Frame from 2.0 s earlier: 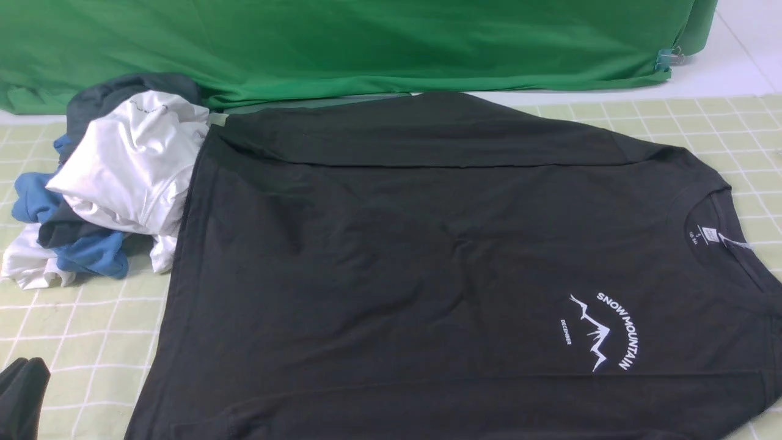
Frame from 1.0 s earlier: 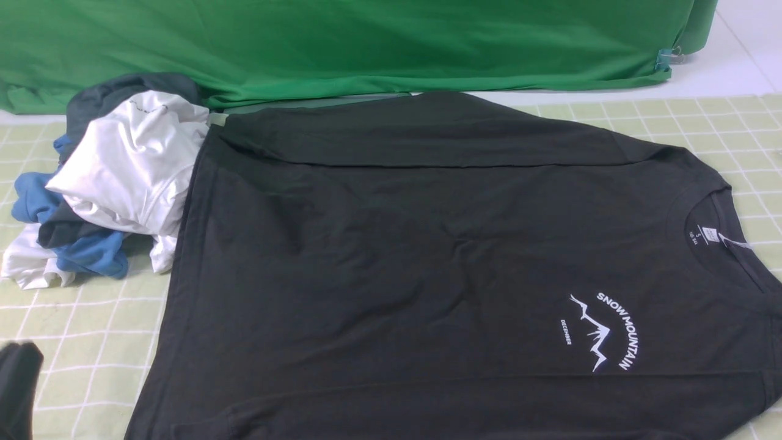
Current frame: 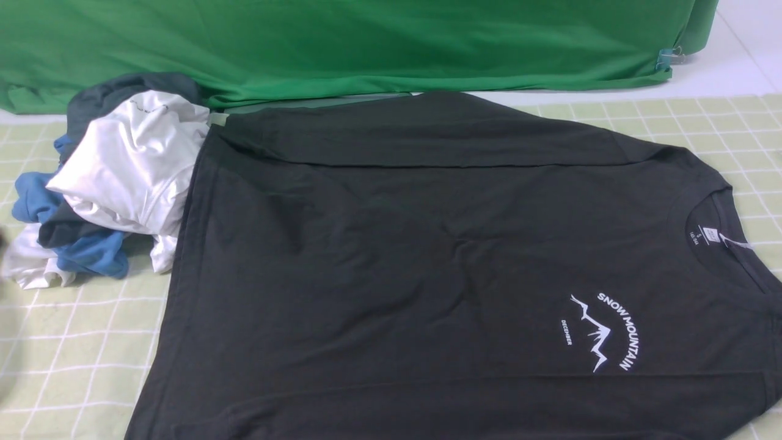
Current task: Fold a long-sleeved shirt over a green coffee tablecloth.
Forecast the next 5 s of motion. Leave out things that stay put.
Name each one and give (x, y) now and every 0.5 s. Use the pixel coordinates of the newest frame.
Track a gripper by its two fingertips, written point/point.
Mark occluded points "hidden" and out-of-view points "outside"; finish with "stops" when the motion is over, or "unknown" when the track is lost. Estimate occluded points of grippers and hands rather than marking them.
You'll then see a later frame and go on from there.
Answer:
black long-sleeved shirt: (440, 291) (440, 291) (440, 291) (440, 291) (440, 291) (440, 291) (438, 288) (432, 279) (426, 271) stops
robot's left gripper: outside (158, 416)/(158, 416) (169, 423)/(194, 428) (165, 426)/(210, 433) (170, 420)/(209, 425) (173, 435)/(203, 439) (171, 431)/(172, 432) (170, 201)/(172, 201) (173, 175)/(174, 175) (187, 144)/(188, 144) (195, 142)/(204, 145)
robot's right gripper: outside outside (759, 270)/(760, 270) (756, 269)/(757, 268) (756, 269)/(757, 268) (756, 269)/(757, 268) (756, 269)/(757, 268) (755, 269)/(757, 268) (755, 269)/(758, 267) (744, 332)/(748, 330) (708, 390)/(727, 376)

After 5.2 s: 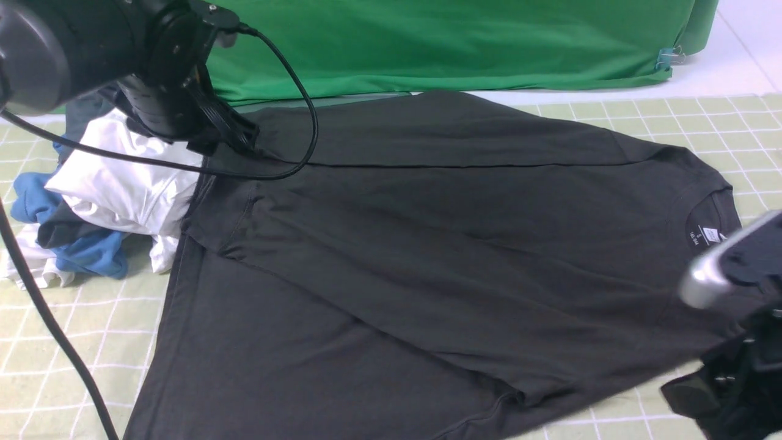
black long-sleeved shirt: (423, 268) (423, 268) (428, 270) (456, 283) (480, 294) (484, 297) (488, 301) stops
robot's left gripper: (177, 135)/(206, 145) (192, 175)/(195, 176) (163, 288)/(164, 288) (170, 300)/(171, 300) (162, 321)/(163, 321) (189, 292)/(190, 292) (266, 199)/(279, 197) (277, 210)/(322, 197) (259, 203)/(304, 187) (265, 205)/(301, 190) (289, 191)/(292, 190)
robot's right gripper: (675, 395)/(709, 367) (606, 398)/(637, 368) (571, 405)/(596, 374) (601, 405)/(602, 403) outside outside outside outside outside outside/(744, 438) outside/(743, 437)

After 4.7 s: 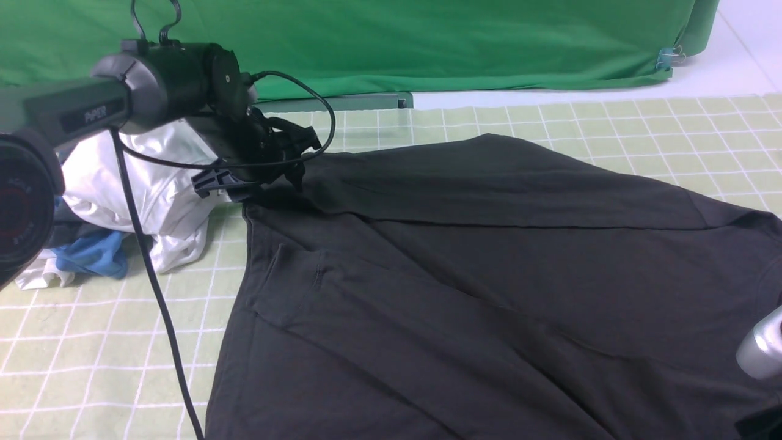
black long-sleeved shirt: (491, 303) (491, 305) (491, 309) (490, 314) stops
robot's left gripper: (270, 202)/(299, 190) (285, 171)/(288, 171) (292, 172)/(295, 172) (259, 273)/(263, 273) (259, 369)/(266, 369) (199, 391)/(259, 398) (258, 380)/(259, 381) (267, 395)/(268, 395) (269, 393)/(270, 393) outside outside
robot's right gripper: outside/(744, 438) outside/(742, 435) outside outside outside (781, 295)/outside (742, 258)/(742, 258) (657, 245)/(658, 245) (657, 179)/(659, 179) (733, 227)/(734, 227) (745, 295)/(745, 295)

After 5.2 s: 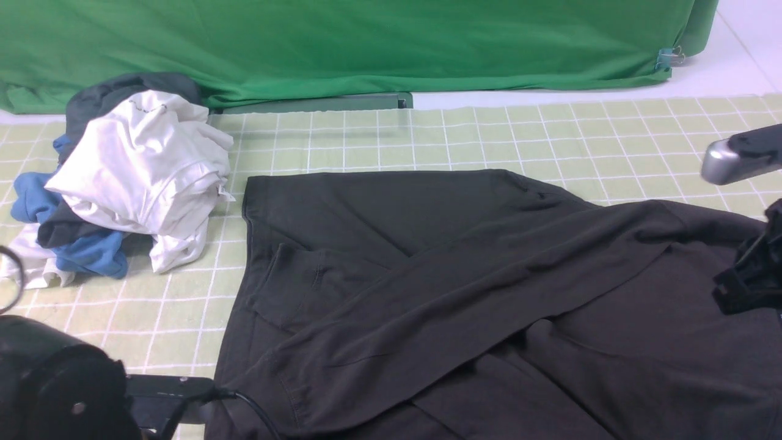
black long-sleeved shirt: (489, 317) (489, 317) (488, 317) (486, 317) (486, 314) (482, 299) (479, 284) (477, 256) (477, 243) (478, 249) (479, 251)
robot's left gripper: outside outside outside outside outside (168, 338)/(171, 338) (207, 211)/(209, 210) (232, 150)/(234, 150) (235, 159)/(237, 159) (209, 141)/(243, 136) (303, 119)/(304, 119)
robot's right gripper: (724, 300)/(724, 300) (676, 326)/(677, 326) outside outside outside (698, 396)/(699, 394) (660, 234)/(661, 232) (603, 160)/(604, 158) (567, 158)/(569, 156) (571, 141)/(592, 122) (626, 74)/(626, 73)

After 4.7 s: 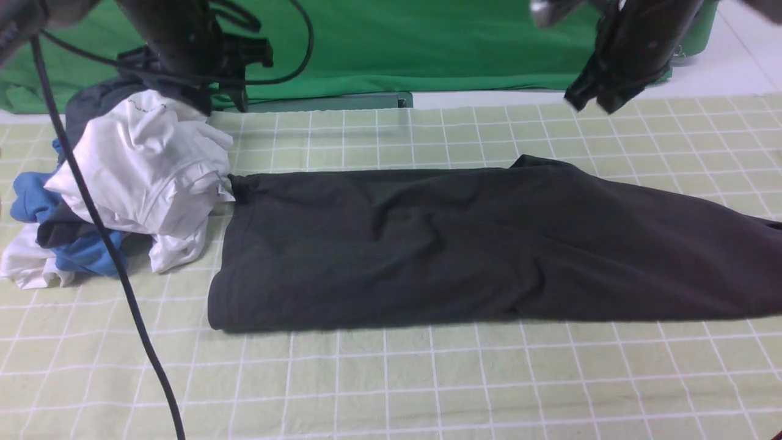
robot's left gripper: (213, 109)/(244, 107) (348, 129)/(348, 130) (398, 169)/(425, 182) (393, 188)/(398, 191) (385, 155)/(385, 155) (378, 154)/(379, 155) (273, 138)/(274, 138) (255, 272)/(256, 272) (246, 325)/(247, 325) stops
robot's right gripper: (602, 108)/(608, 103) (648, 80)/(649, 80) (677, 87)/(678, 86) (674, 85)/(675, 85) (669, 74)/(670, 74) (669, 74)/(670, 74) (716, 79)/(717, 79) outside outside outside outside

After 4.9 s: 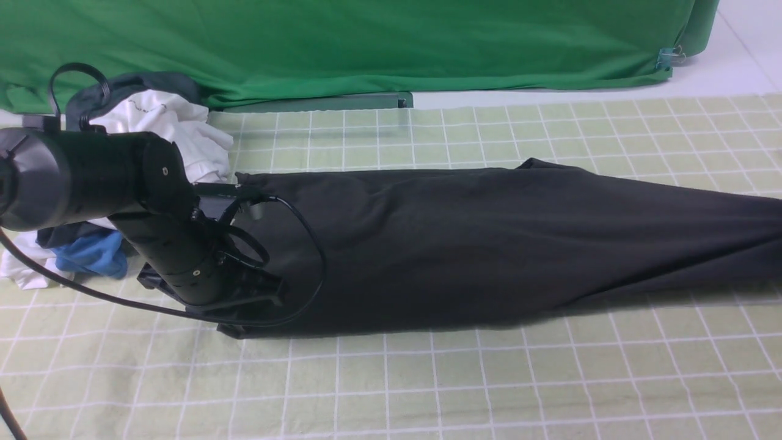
robot's left gripper: (245, 325)/(246, 325) (247, 325)/(248, 325) (247, 325)/(248, 325) (243, 283)/(244, 283) (232, 202)/(234, 202) (239, 151)/(277, 152) (251, 186)/(279, 186) (242, 137)/(244, 137) (233, 136)/(248, 134) (209, 119)/(228, 119) (255, 283)/(255, 283)
robot's right gripper: outside outside outside (698, 164)/(725, 162) (721, 178)/(749, 176) (721, 179)/(749, 177) (721, 179)/(749, 177) (721, 179)/(749, 177) (732, 182)/(761, 180) outside outside

